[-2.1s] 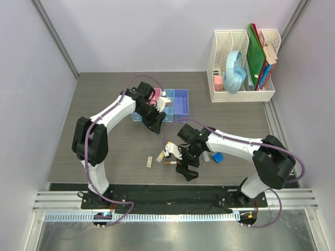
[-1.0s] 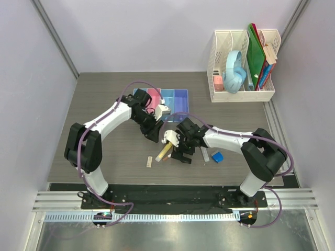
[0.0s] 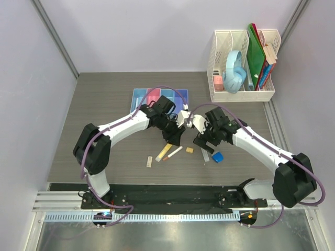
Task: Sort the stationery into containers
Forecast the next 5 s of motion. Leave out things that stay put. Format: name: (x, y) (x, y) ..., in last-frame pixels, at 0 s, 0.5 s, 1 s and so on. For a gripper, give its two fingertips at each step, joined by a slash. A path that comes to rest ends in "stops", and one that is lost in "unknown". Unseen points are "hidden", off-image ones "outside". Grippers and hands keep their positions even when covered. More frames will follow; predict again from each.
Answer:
white marker with brown cap: (173, 154) (173, 154) (173, 154) (173, 153) (172, 152) (172, 152) (172, 152) (171, 151) (172, 150) (168, 138) (155, 111)
robot's left gripper: (178, 141)/(180, 145) (172, 141)/(174, 145) (169, 150)/(171, 154) (172, 156)/(174, 160) (172, 156)/(175, 160) (172, 149)/(174, 154) (170, 149)/(173, 153) (171, 149)/(173, 152) (174, 149)/(175, 150) (172, 139)/(173, 140) (150, 93)/(151, 94)
robot's right gripper: (206, 148)/(214, 133) (198, 154)/(204, 136) (208, 129)/(222, 114) (218, 117)/(235, 106) (217, 117)/(234, 106) (217, 117)/(234, 106) (216, 117)/(234, 106) (217, 117)/(234, 106) (217, 116)/(235, 105) stops

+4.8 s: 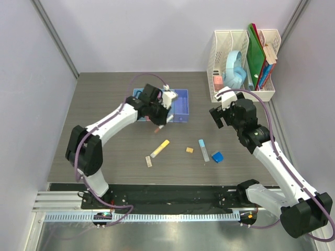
white marker with brown cap: (164, 124) (147, 98) (140, 96) (139, 102) hidden hidden (140, 105) stops
robot's left gripper: (165, 122)/(165, 123) (143, 83)/(144, 83) (140, 93)/(141, 93) (139, 99)/(142, 99) (143, 102)/(147, 103) (152, 133)/(155, 136) (151, 142)/(154, 146) (144, 151)/(147, 156) (142, 154)/(146, 162) (142, 155)/(147, 166) (146, 155)/(152, 168)
robot's right gripper: (218, 115)/(236, 104) (218, 114)/(236, 104) (218, 114)/(236, 104) (218, 115)/(236, 104) (211, 131)/(225, 118) (201, 145)/(211, 129) (196, 152)/(204, 136) (190, 157)/(195, 141) (190, 155)/(192, 146) (193, 143)/(193, 142) (199, 127)/(200, 125)

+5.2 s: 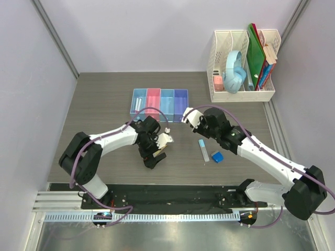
beige rectangular eraser: hidden hidden (149, 162) (148, 161) hidden (141, 164) (145, 156) hidden hidden hidden (163, 130)
robot's left gripper: (147, 153)/(153, 168) (148, 151)/(154, 166) (147, 151)/(153, 164) (147, 152)/(152, 166) (146, 154)/(149, 162) (144, 159)/(147, 167) (148, 149)/(151, 157) (150, 145)/(153, 153) (151, 142)/(154, 150) (156, 135)/(159, 142) (170, 117)/(173, 124)
robot's right gripper: (200, 126)/(201, 124) (201, 126)/(202, 123) (201, 125)/(203, 123) (202, 125)/(203, 123) (202, 125)/(203, 123) (197, 122)/(199, 120) (189, 108)/(190, 107) (180, 104)/(181, 102) (180, 108)/(187, 99) (192, 98)/(205, 87) (214, 98)/(230, 88)

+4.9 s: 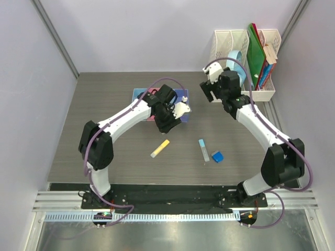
robot's left gripper: (164, 125)/(167, 132) (177, 108)/(180, 116) (179, 101)/(182, 108) (180, 100)/(184, 110) (177, 97)/(184, 110) (152, 135)/(157, 150) (156, 142)/(162, 157) (156, 146)/(162, 160) (156, 146)/(162, 160) (157, 148)/(159, 156) (157, 152)/(158, 155)
robot's right gripper: (209, 91)/(225, 81) (217, 107)/(234, 97) (218, 112)/(235, 103) (218, 111)/(235, 102) (214, 116)/(230, 107) (205, 131)/(218, 124) (198, 140)/(209, 131) (199, 143)/(208, 136) (197, 148)/(205, 140) (201, 149)/(207, 142) (202, 149)/(206, 144)

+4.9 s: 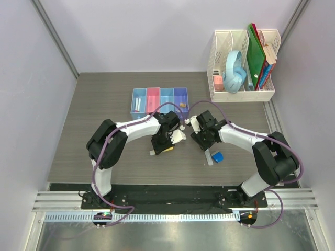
yellow highlighter: (161, 151) (161, 147) (161, 139) (157, 108) (156, 93) (155, 99) (152, 104) stops
blue-capped highlighter: (208, 154) (209, 154) (211, 154) (209, 143) (205, 126) (200, 117) (188, 109) (164, 97) (157, 95) (152, 99) (155, 102)
blue pencil sharpener: (217, 157) (221, 154) (224, 152) stops
robot's left gripper: (157, 152)/(158, 154) (157, 153)/(158, 155) (156, 141)/(158, 144) (152, 101)/(154, 103) (155, 99)/(157, 100) (153, 102)/(158, 103) (145, 92)/(158, 95) (125, 114)/(139, 125) (111, 136)/(125, 150) (105, 141)/(121, 154) (107, 141)/(122, 154)
robot's right gripper: (202, 149)/(206, 144) (202, 148)/(204, 146) (201, 149)/(204, 146) (200, 142)/(202, 139) (194, 115)/(197, 111) (191, 108)/(194, 104) (180, 102)/(183, 99) (157, 86)/(160, 85) (152, 85)/(154, 84) (148, 89)/(150, 88) (151, 91)/(155, 90)

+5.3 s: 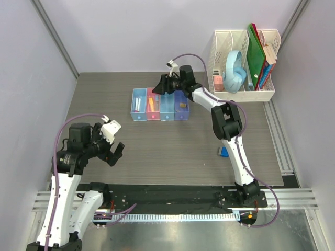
blue pencil sharpener: (224, 152) (224, 152) (224, 152) (224, 153) (224, 155) (224, 155) (214, 143) hidden hidden hidden hidden
robot's left gripper: (107, 140)/(122, 154) (110, 131)/(125, 141) (114, 123)/(128, 133) (114, 125)/(129, 135) (115, 126)/(129, 135) (115, 126)/(129, 135) (130, 125)/(140, 136) (163, 119)/(165, 129) (169, 116)/(171, 122) (174, 117)/(176, 122) (175, 117)/(176, 122)
robot's right gripper: (153, 92)/(158, 90) (186, 99)/(197, 90) (221, 154)/(230, 139) (226, 165)/(232, 149) (225, 162)/(230, 149) (224, 157)/(228, 149) (219, 145)/(222, 137) (194, 131)/(197, 123) (184, 131)/(187, 122) (180, 129)/(183, 120) (180, 129)/(183, 120)

